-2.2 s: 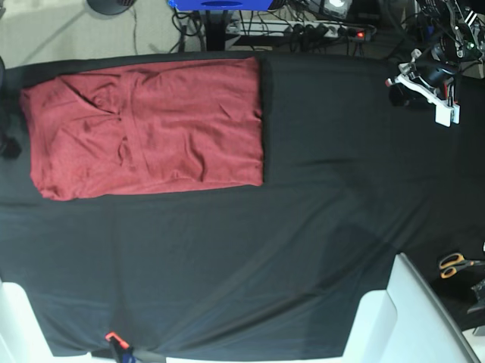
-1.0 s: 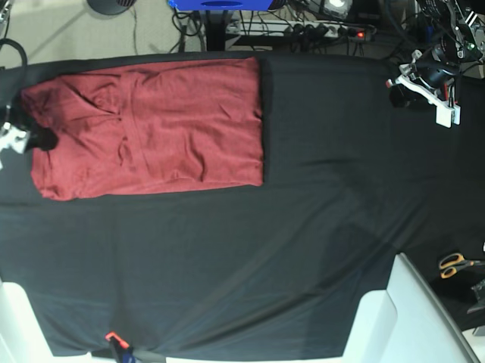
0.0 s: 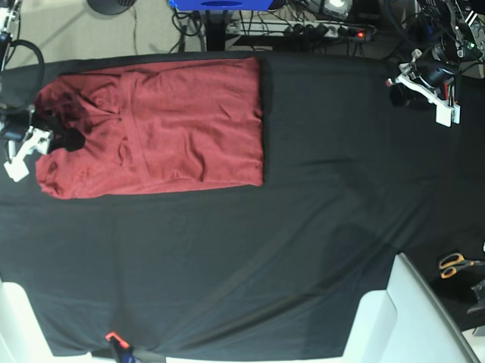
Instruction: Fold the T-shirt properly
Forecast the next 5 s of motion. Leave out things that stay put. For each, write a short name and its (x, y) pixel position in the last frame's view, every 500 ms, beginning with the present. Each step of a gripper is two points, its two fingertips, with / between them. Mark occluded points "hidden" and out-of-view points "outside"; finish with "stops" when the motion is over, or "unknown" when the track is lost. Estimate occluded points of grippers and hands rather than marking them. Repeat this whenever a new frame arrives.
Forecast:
red T-shirt: (150, 128) (154, 128) (156, 128) (166, 127) (176, 126) (189, 126) (199, 126) (205, 126) (210, 126) stops
robot's left gripper: (397, 104)/(397, 104) (397, 104)/(397, 104) (397, 104)/(397, 104) (397, 105)/(397, 105) (397, 105)/(397, 105) (397, 105)/(397, 105) (397, 105)/(397, 105) (397, 105)/(397, 105) (397, 105)/(397, 105) (397, 108)/(396, 108) (385, 109)/(384, 109)
robot's right gripper: (81, 141)/(66, 132) (96, 139)/(80, 133) (101, 140)/(85, 134) (99, 131)/(97, 131) (110, 143)/(108, 143) (161, 132)/(158, 132) (176, 132)/(173, 132) (198, 137)/(194, 137) (213, 144)/(210, 145) (218, 137)/(215, 139) (225, 139)/(215, 146)

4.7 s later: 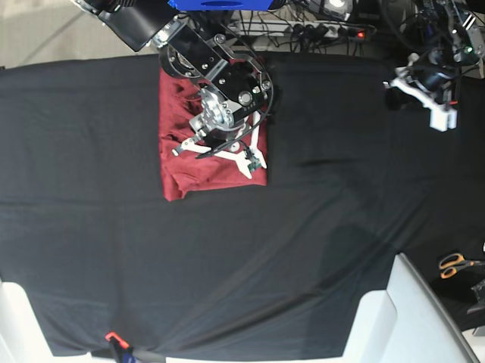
robot's left gripper: (390, 108)/(390, 108) (386, 109)/(385, 109) (394, 111)/(394, 111) (409, 111)/(408, 111) (411, 111)/(411, 111) (412, 112)/(411, 112) (411, 111)/(411, 111) (411, 111)/(411, 111) (411, 112)/(411, 112) (411, 112)/(411, 112) (418, 121)/(417, 121)
robot's right gripper: (219, 143)/(216, 144) (246, 138)/(219, 153) (283, 128)/(257, 147) (179, 146)/(177, 146) (154, 130)/(154, 130) (188, 116)/(188, 117) (162, 125)/(162, 125) (186, 122)/(186, 122) (205, 117)/(205, 117) (234, 87)/(234, 87) (253, 87)/(252, 88)

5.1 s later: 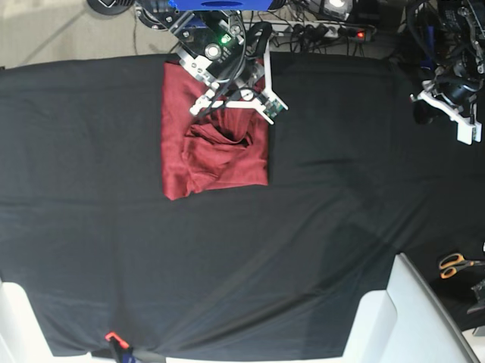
robot's right gripper: (253, 88)/(253, 89) (177, 154)/(177, 154) (171, 155)/(171, 155) (185, 158)/(185, 158) (205, 175)/(205, 175) (199, 196)/(199, 196) (184, 153)/(183, 153) (208, 160)/(207, 160) (234, 176)/(234, 176) (175, 165)/(175, 165) (190, 154)/(189, 154)

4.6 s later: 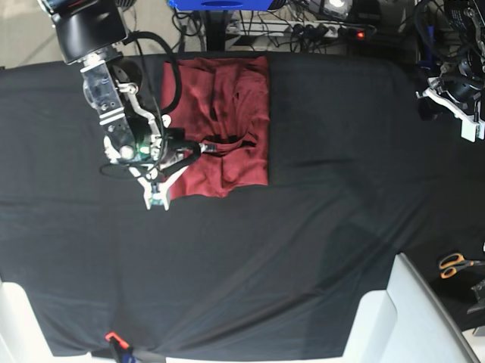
robot's left gripper: (426, 117)/(425, 117) (426, 117)/(426, 117) (426, 117)/(426, 117) (425, 117)/(424, 117) (423, 111)/(423, 111) (422, 113)/(422, 113) (414, 112)/(413, 113) (395, 122)/(395, 122) (371, 124)/(370, 124) (335, 137)/(321, 134) (308, 143)/(288, 144)
robot's right gripper: (175, 159)/(175, 159) (191, 155)/(191, 155) (216, 164)/(216, 164) (237, 175)/(237, 175) (242, 152)/(241, 152) (237, 103)/(236, 103) (239, 100)/(238, 100) (257, 85)/(257, 85) (248, 131)/(248, 131) (181, 143)/(180, 143) (181, 136)/(180, 136)

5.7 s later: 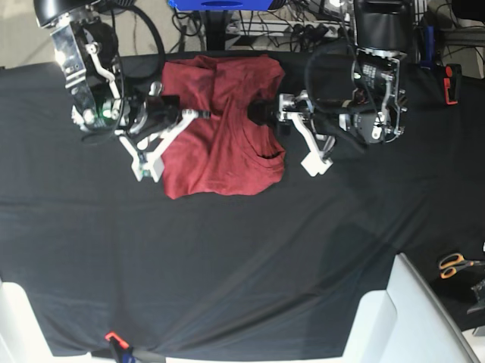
red T-shirt: (219, 126) (218, 126) (218, 126) (215, 132) (236, 145) (218, 158) (210, 161) (207, 162) (209, 162) stops
robot's left gripper: (279, 117)/(252, 116) (243, 122)/(214, 117) (230, 117)/(227, 117) (220, 130)/(217, 128) (256, 147)/(255, 143) (227, 170)/(226, 166) (221, 169)/(222, 165) (213, 175)/(214, 170) (214, 174)/(215, 170) (219, 174)/(220, 170) (223, 180)/(225, 169)
robot's right gripper: (180, 128)/(180, 128) (180, 121)/(180, 121) (143, 125)/(143, 124) (81, 131)/(81, 131) (78, 144)/(78, 144) (77, 156)/(77, 156) (79, 156)/(78, 156) (78, 163)/(78, 163) stops

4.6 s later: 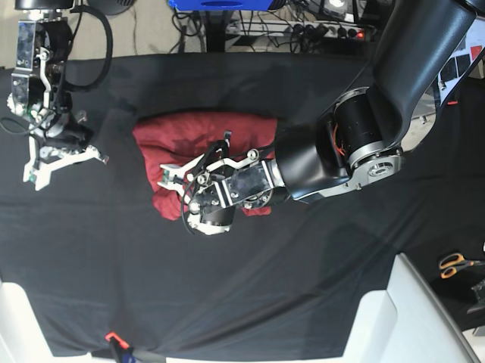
robot's left gripper: (219, 174)/(220, 170) (222, 184)/(226, 165) (224, 235)/(226, 194) (217, 244)/(215, 231) (247, 152)/(247, 152) (249, 158)/(249, 158) (251, 140)/(251, 140) (260, 115)/(260, 115) (264, 134)/(264, 134) (269, 135)/(269, 135) (268, 120)/(268, 120)
robot's right gripper: (78, 163)/(78, 163) (78, 162)/(78, 162) (81, 161)/(80, 161) (79, 159)/(79, 158) (79, 154)/(79, 154) (80, 147)/(80, 147) (81, 139)/(81, 139) stops

